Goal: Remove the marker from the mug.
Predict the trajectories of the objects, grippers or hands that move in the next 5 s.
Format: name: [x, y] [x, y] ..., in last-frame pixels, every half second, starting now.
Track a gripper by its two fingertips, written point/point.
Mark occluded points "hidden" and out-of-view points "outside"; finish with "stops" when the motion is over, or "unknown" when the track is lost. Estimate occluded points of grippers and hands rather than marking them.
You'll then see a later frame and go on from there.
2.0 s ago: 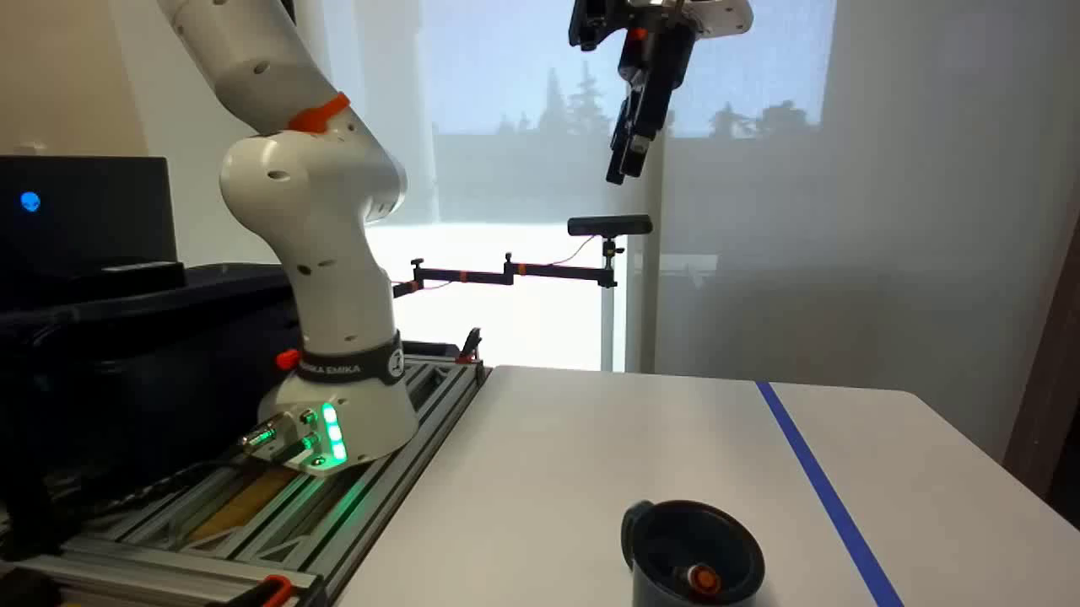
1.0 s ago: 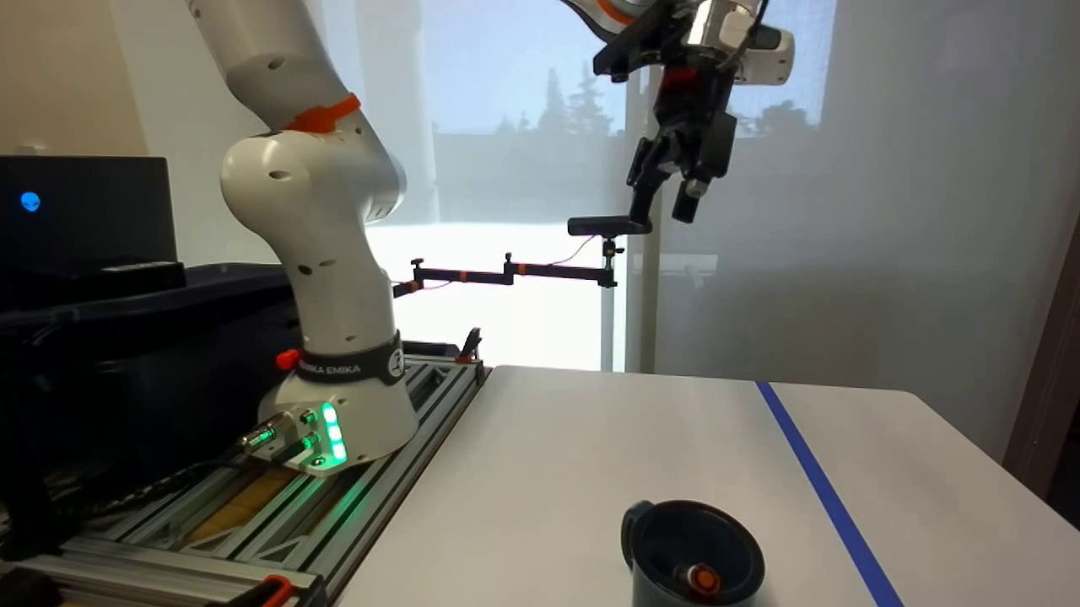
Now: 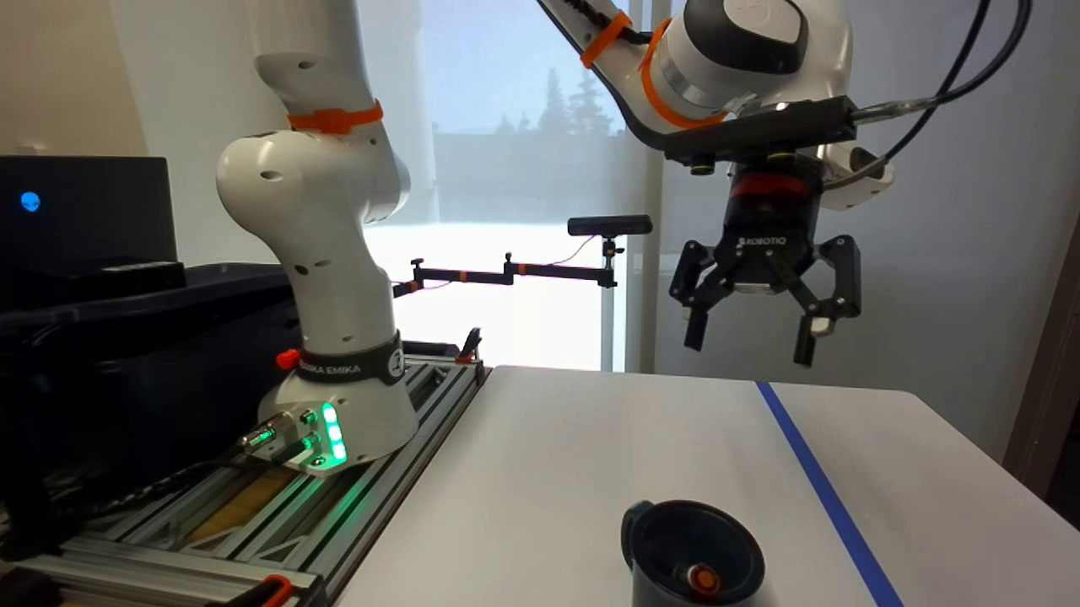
gripper: [800, 366]/[697, 351] [820, 418]/[707, 396] [801, 445]/[687, 417] [783, 496]/[665, 459] [758, 531]/[655, 494] [734, 541]/[678, 521] [723, 562]/[663, 537] [710, 573]/[668, 554] [715, 578]/[671, 558] [713, 586]/[675, 568] [714, 584]/[691, 573]

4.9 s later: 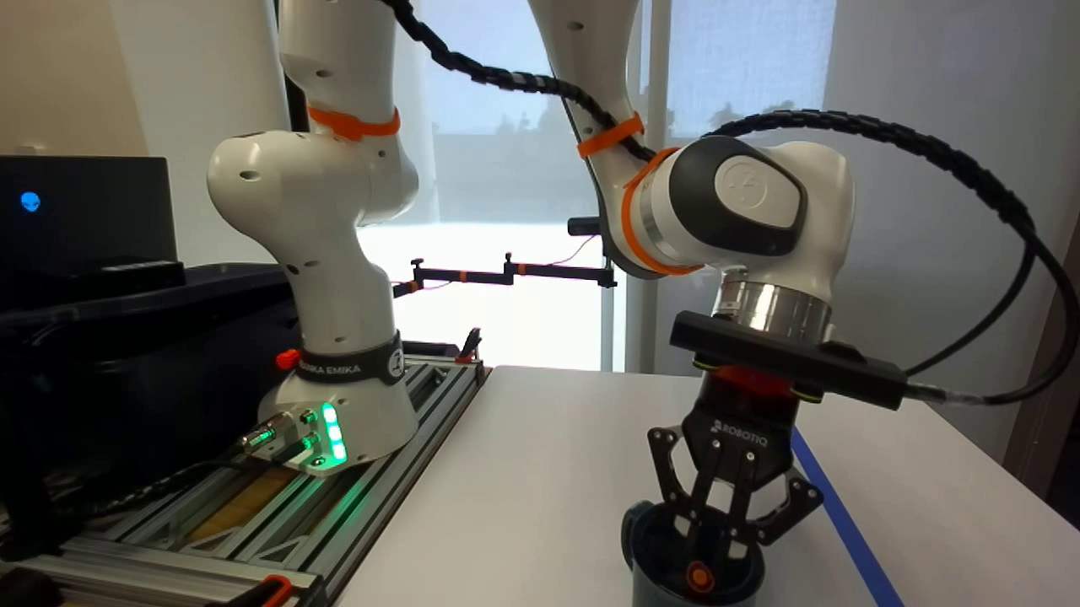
marker with orange cap: [695, 582] [723, 543] [727, 465] [774, 433] [824, 471] [838, 515] [847, 553] [857, 591] [867, 590] [878, 587] [879, 587]
gripper: [712, 585]/[689, 574] [743, 544]/[718, 534] [746, 463]/[720, 455] [787, 422]/[763, 415] [853, 478]/[830, 473] [851, 523]/[829, 518] [859, 573]/[836, 567] [855, 605]/[833, 600] outside [932, 600]/[835, 576] [980, 556]/[838, 516]

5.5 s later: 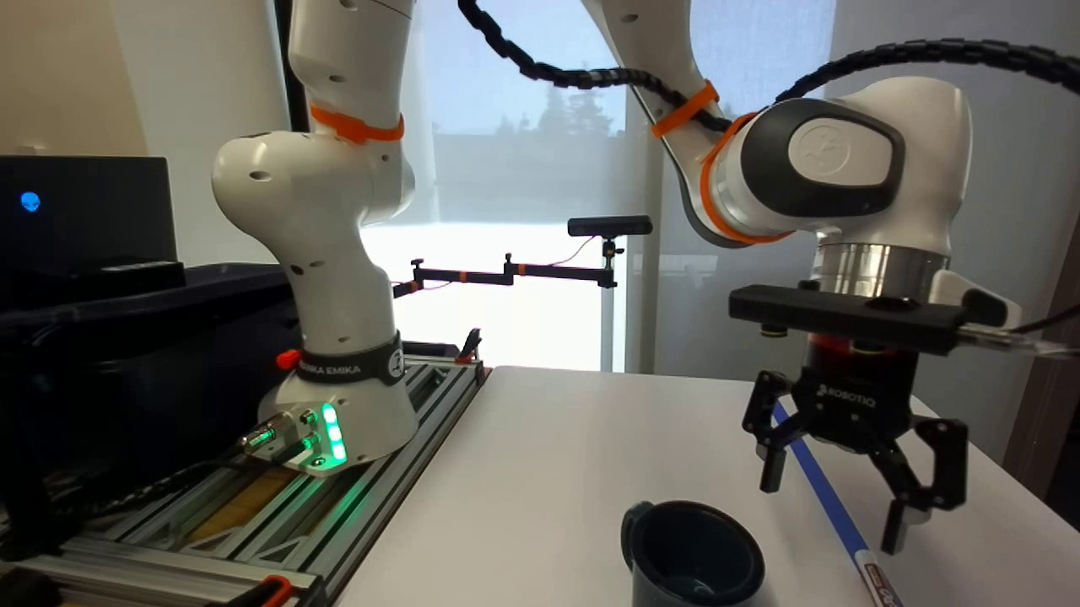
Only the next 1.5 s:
gripper: [891, 550]/[774, 495] [767, 530]/[707, 478] [734, 511]/[696, 466] [734, 511]/[696, 466]

